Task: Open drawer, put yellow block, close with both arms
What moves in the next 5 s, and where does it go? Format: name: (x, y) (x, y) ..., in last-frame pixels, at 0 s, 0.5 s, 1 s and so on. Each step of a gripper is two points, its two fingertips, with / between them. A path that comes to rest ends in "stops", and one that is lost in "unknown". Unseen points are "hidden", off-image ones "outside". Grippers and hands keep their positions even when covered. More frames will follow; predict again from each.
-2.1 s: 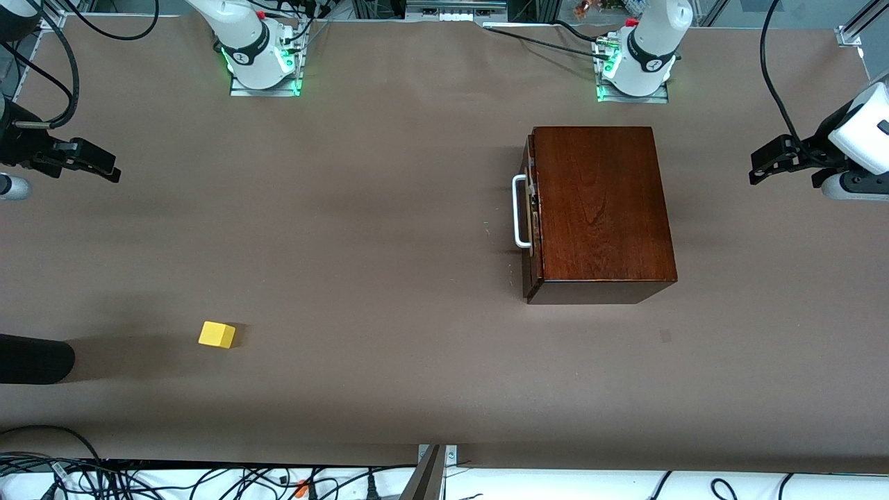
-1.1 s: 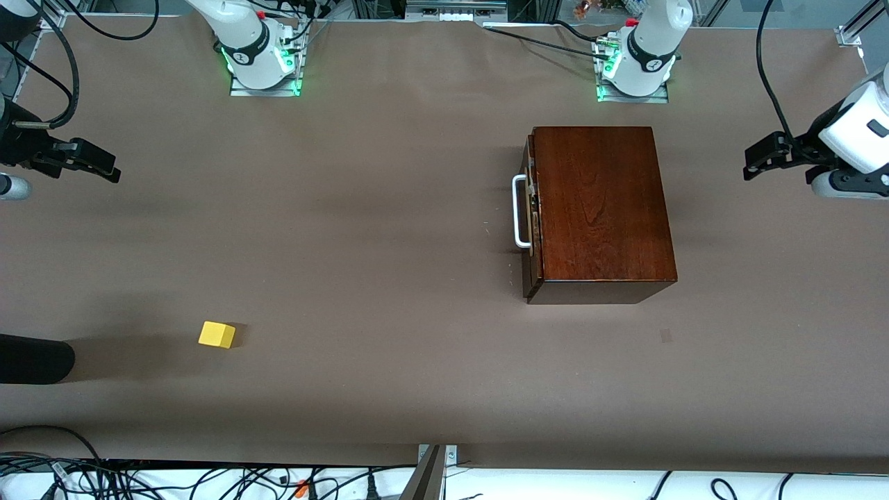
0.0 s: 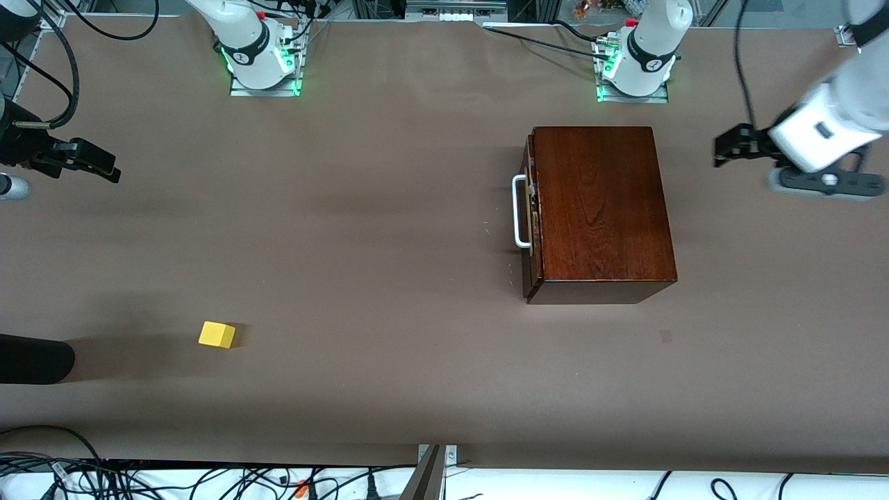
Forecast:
wooden drawer with white handle: (589, 211) (589, 211) (589, 211) (589, 211) (589, 211) (589, 211) (588, 211) (584, 211) (571, 211) (561, 211) (557, 211)
robot's left gripper: (716, 161)/(773, 168) (570, 159)/(622, 164) (486, 175)/(531, 178) (480, 182)/(521, 185) (490, 193)/(528, 194) (488, 197)/(526, 197) (482, 203)/(520, 203) (475, 204)/(512, 204) (459, 205)/(496, 205) (451, 204)/(488, 205) (447, 203)/(485, 204)

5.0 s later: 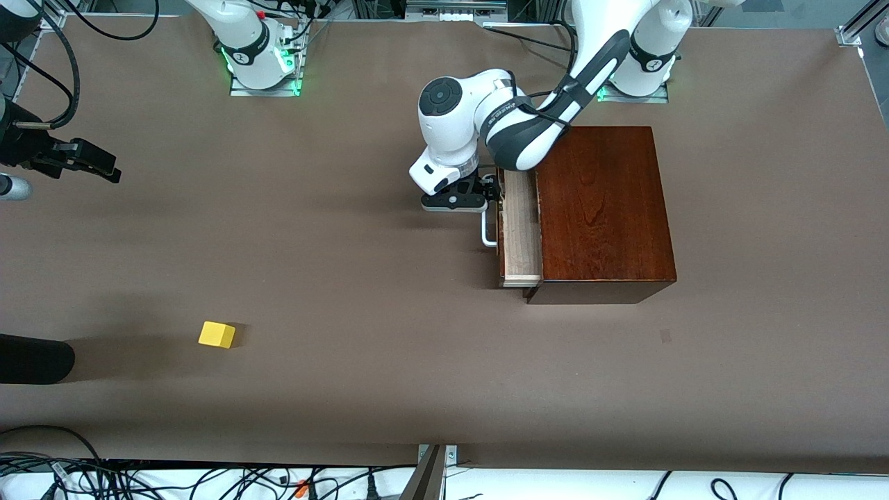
wooden drawer with white handle: (557, 211) (554, 211) (552, 211) (544, 211) stops
robot's left gripper: (447, 203)/(485, 204) (444, 203)/(482, 204) (442, 203)/(480, 204) (431, 201)/(469, 203) (442, 195)/(482, 195) (473, 184)/(520, 184) (589, 204)/(646, 202) (678, 200)/(736, 206) (726, 183)/(785, 191) stops
robot's right gripper: (62, 173)/(115, 178) (62, 174)/(115, 178) (69, 182)/(123, 186) (72, 232)/(127, 234) (106, 283)/(156, 285) (150, 310)/(192, 313) (171, 315)/(210, 318) (185, 325)/(222, 327) (188, 330)/(225, 332) (188, 335)/(225, 336) (186, 340)/(224, 341)

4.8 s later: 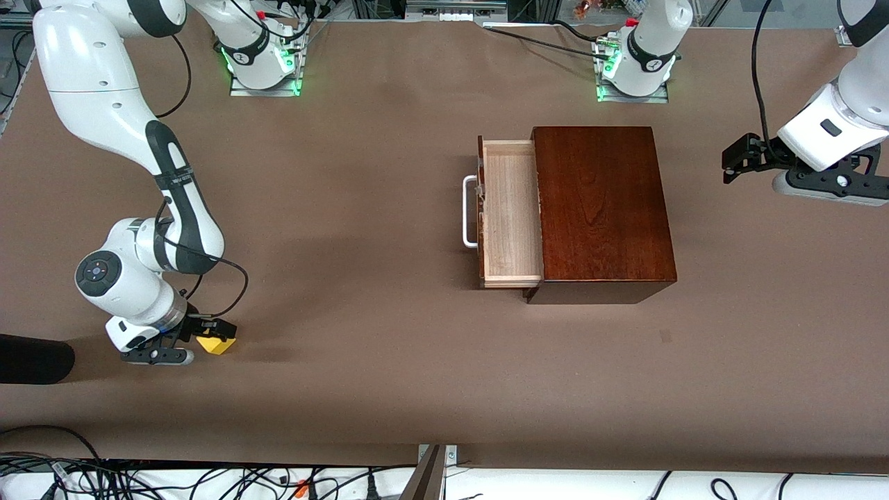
yellow block: (215, 337) (215, 336) (215, 335) (212, 335) (197, 322) (165, 279) (211, 201) (348, 161) (405, 160) (457, 161) (507, 163)
robot's right gripper: (188, 337)/(225, 339) (186, 340)/(224, 342) (193, 342)/(230, 342) (196, 343)/(232, 342) (197, 337)/(219, 335) (151, 291)/(177, 289) (199, 210)/(225, 219) (334, 162)/(351, 182) (442, 139)/(450, 162) (478, 141)/(481, 164) (495, 153)/(495, 175)

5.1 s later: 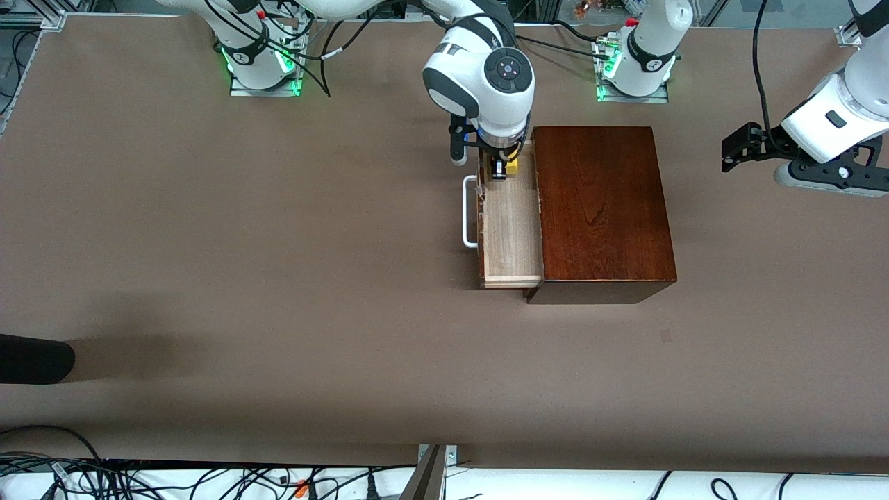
wooden drawer with white handle: (539, 211) (539, 211) (539, 211) (539, 211) (539, 211) (539, 211) (539, 211) (539, 211) (548, 211) (566, 211) (588, 211)
robot's left gripper: (726, 167)/(783, 175) (723, 167)/(780, 175) (710, 164)/(767, 174) (667, 151)/(722, 170) (562, 142)/(594, 181) (461, 147)/(467, 190) (444, 173)/(436, 208) (452, 189)/(443, 223) (463, 192)/(454, 226) (482, 192)/(474, 228) (509, 202)/(504, 239)
robot's right gripper: (496, 154)/(496, 175) (493, 158)/(492, 186) (489, 154)/(486, 192) (413, 144)/(424, 189) (251, 156)/(288, 195) (140, 177)/(193, 198) (66, 172)/(121, 178) (49, 170)/(105, 174) (52, 173)/(107, 176) (53, 171)/(108, 175) (63, 171)/(116, 174)

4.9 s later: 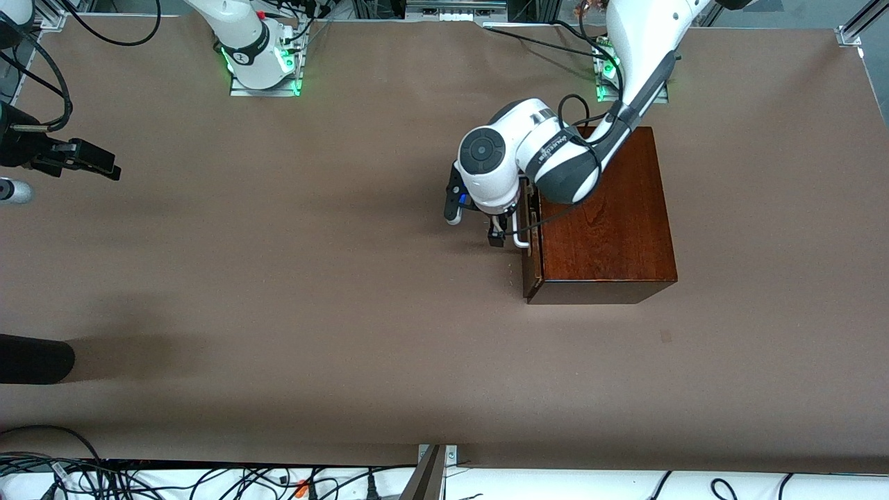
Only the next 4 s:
robot's left gripper: (507, 200)/(502, 238) (510, 202)/(505, 239) (509, 193)/(510, 234) (554, 159)/(583, 199) (634, 172)/(691, 196) (729, 184)/(789, 180) (769, 185)/(828, 181) (759, 178)/(817, 174) (758, 177)/(815, 174)

